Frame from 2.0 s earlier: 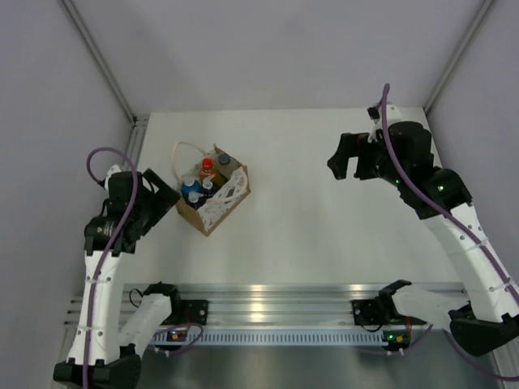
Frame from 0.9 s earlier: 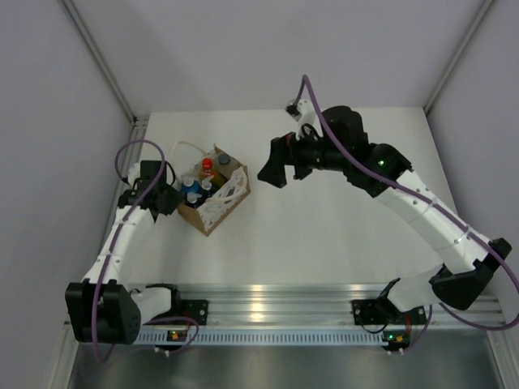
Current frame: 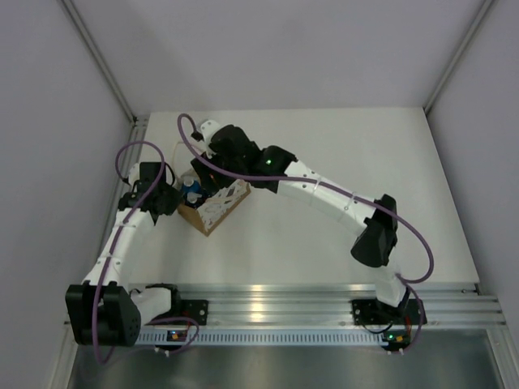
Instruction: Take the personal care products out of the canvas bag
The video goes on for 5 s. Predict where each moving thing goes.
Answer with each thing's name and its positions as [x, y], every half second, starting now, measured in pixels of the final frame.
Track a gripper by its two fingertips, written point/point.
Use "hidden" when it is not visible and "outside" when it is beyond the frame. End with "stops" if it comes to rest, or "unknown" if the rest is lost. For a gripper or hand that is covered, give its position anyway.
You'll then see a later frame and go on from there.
yellow bottle with red cap: [212, 178] [212, 178] [212, 178] [212, 178] [212, 178] [212, 178] [212, 178] [212, 178] [212, 172] [218, 155] [262, 133]
right gripper: [204, 187]/[221, 185] [204, 181]/[219, 181] [203, 169]/[217, 171] [201, 164]/[216, 167] [202, 164]/[215, 167] [203, 163]/[214, 166] [203, 163]/[213, 166] [203, 162]/[213, 165] [204, 155]/[214, 158] [211, 134]/[222, 137] [255, 108]/[265, 111]

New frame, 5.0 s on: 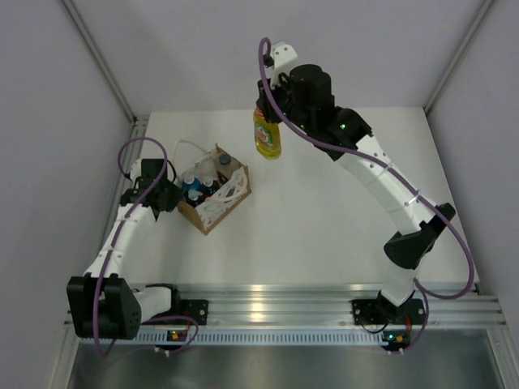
yellow bottle with red cap: [266, 131] [294, 162] [291, 168] stops
orange pump bottle with navy top: [211, 194] [211, 194] [211, 194] [211, 194] [211, 194] [211, 194] [211, 194] [211, 194] [211, 192] [214, 187] [217, 174]
right gripper: [259, 105]/[269, 109] [289, 140]/[299, 143] [289, 147]/[298, 150] [275, 145]/[295, 143] [208, 177]/[223, 183] [202, 180]/[216, 186] [202, 180]/[215, 185] [204, 181]/[213, 184] [204, 179]/[214, 182] [206, 171]/[215, 175] [210, 156]/[220, 159]

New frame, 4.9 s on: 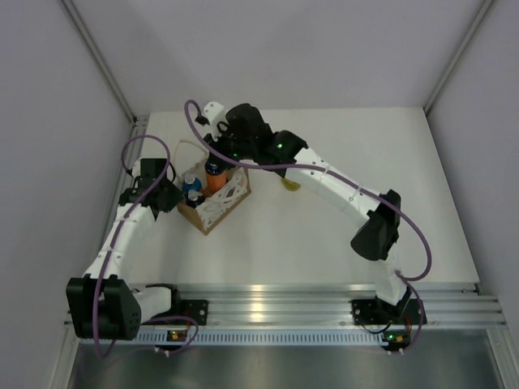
orange pump bottle with navy top: [215, 176] [235, 157] [269, 147] [275, 177] [274, 181] [277, 184] stops
right gripper: [208, 158]/[217, 161] [228, 136]/[237, 140] [264, 124]/[274, 128] [270, 158]/[280, 162] [271, 163]/[281, 166] [272, 167]/[282, 170] [263, 167]/[279, 167] [222, 176]/[238, 179] [194, 193]/[210, 197] [189, 202]/[204, 203] [188, 200]/[201, 201]

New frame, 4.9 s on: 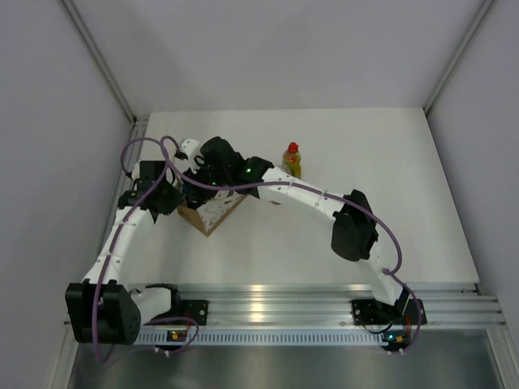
orange pump bottle with navy top: [198, 205] [198, 205] [198, 205] [200, 201] [205, 183] [229, 158] [278, 150] [316, 169] [315, 186] [309, 192] [308, 193]
right gripper: [188, 200]/[201, 202] [189, 197]/[199, 200] [189, 196]/[199, 199] [190, 187]/[200, 190] [195, 166]/[205, 169] [222, 137]/[231, 141] [275, 128]/[285, 132] [314, 149]/[323, 153] [314, 166]/[323, 170] [309, 174]/[318, 178] [288, 165]/[305, 170]

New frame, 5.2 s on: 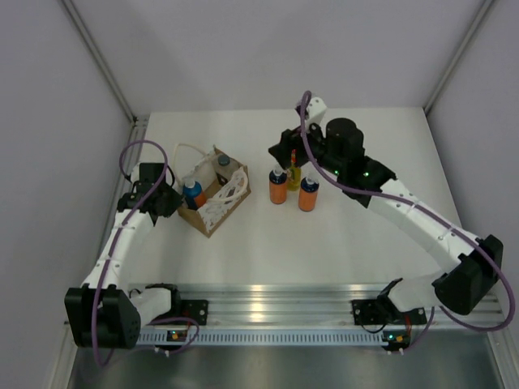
blue pump bottle with orange label: [194, 194] [194, 194] [194, 194] [194, 194] [194, 194] [194, 194] [194, 194] [195, 193] [198, 189] [204, 180] [217, 165]
right gripper: [275, 159]/[298, 164] [212, 175]/[230, 177] [192, 180]/[209, 182] [187, 184]/[203, 187] [186, 181]/[199, 185] [186, 180]/[196, 183] [186, 179]/[196, 182] [186, 177]/[196, 180] [188, 171]/[198, 175] [193, 160]/[203, 164] [205, 143]/[215, 147]

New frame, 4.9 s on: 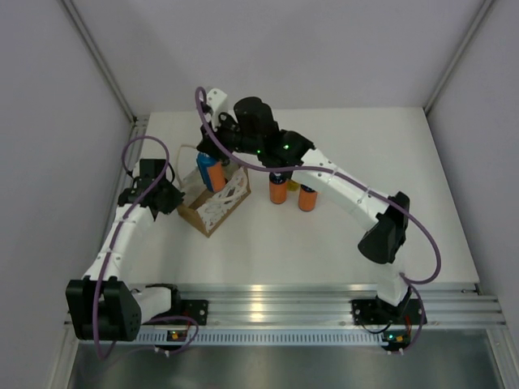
blue pump bottle with orange label: [211, 170] [234, 149] [262, 173] [272, 203] [272, 211] [274, 216] stops
right gripper: [199, 149]/[208, 153] [225, 125]/[235, 130] [255, 151]/[265, 155] [265, 184]/[275, 188] [267, 193]/[277, 197] [264, 198]/[280, 205] [245, 180]/[260, 186] [226, 162]/[240, 168] [218, 164]/[232, 170] [217, 167]/[231, 171] [218, 172]/[231, 172]

